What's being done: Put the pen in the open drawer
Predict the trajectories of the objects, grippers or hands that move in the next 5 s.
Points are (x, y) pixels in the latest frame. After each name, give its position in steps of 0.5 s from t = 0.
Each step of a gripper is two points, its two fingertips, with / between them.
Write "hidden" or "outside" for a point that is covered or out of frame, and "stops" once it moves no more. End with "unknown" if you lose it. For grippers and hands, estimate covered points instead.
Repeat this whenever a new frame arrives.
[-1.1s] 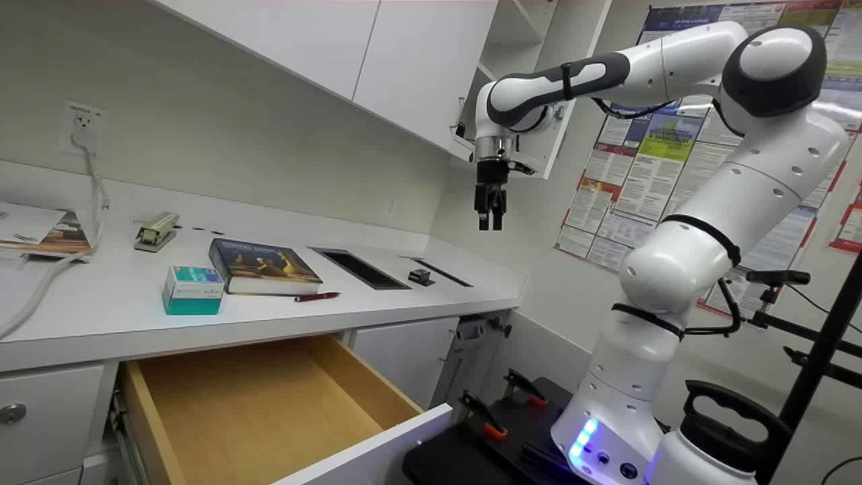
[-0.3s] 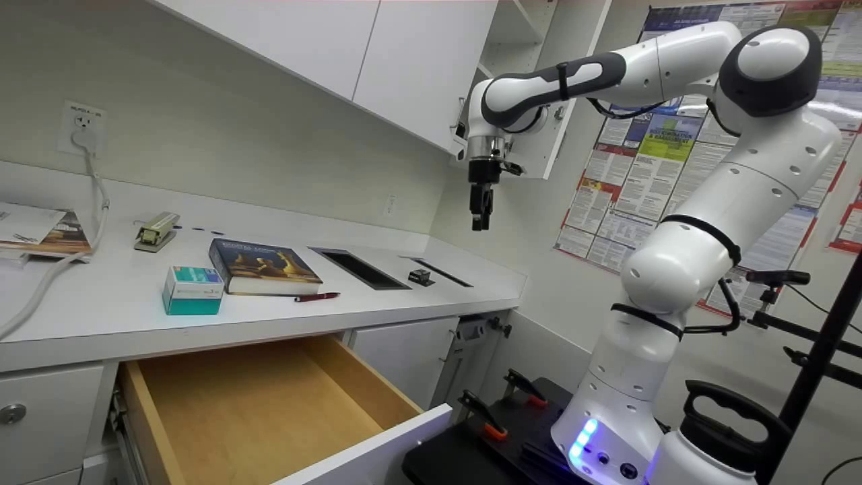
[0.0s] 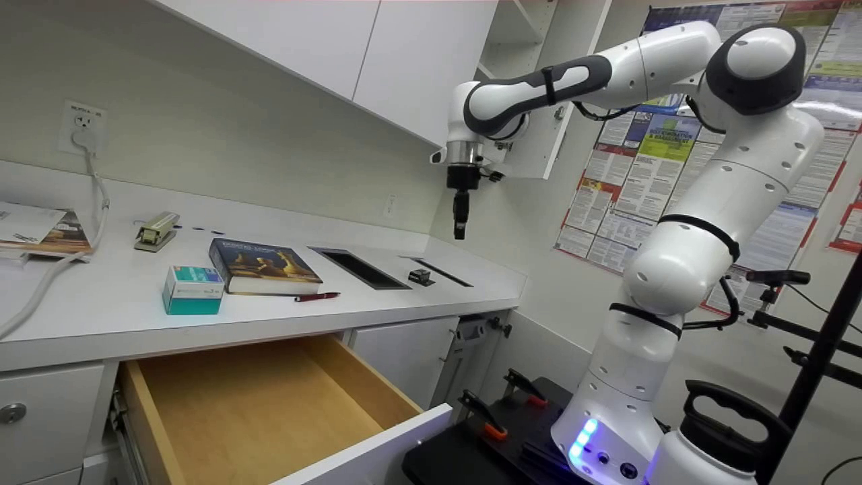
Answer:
gripper: (458, 235)/(459, 239) (447, 240)/(453, 246) (418, 246)/(430, 253) (381, 258)/(404, 268) (369, 257)/(394, 268) (349, 263)/(371, 279) (333, 269)/(353, 285) (325, 274)/(347, 288) (318, 281)/(341, 295) (319, 290)/(334, 300) (324, 292)/(328, 295)

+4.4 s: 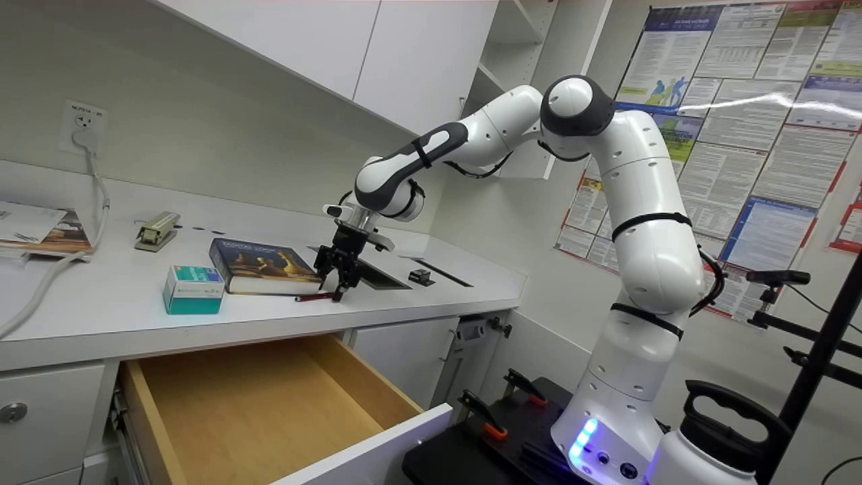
dark red pen: (317, 296) (324, 293) (332, 289) (340, 289) (347, 304) (342, 318) (329, 352) (319, 395) (297, 422) (288, 432) (287, 432)
gripper: (318, 289)/(336, 300) (323, 292)/(328, 295) (328, 286)/(331, 288) (353, 293)/(357, 295) (358, 305)/(362, 307) (351, 316)/(356, 319) (339, 350)/(343, 355) (336, 387)/(341, 392) (307, 414)/(315, 421) (295, 381)/(320, 406) (311, 348)/(346, 377)

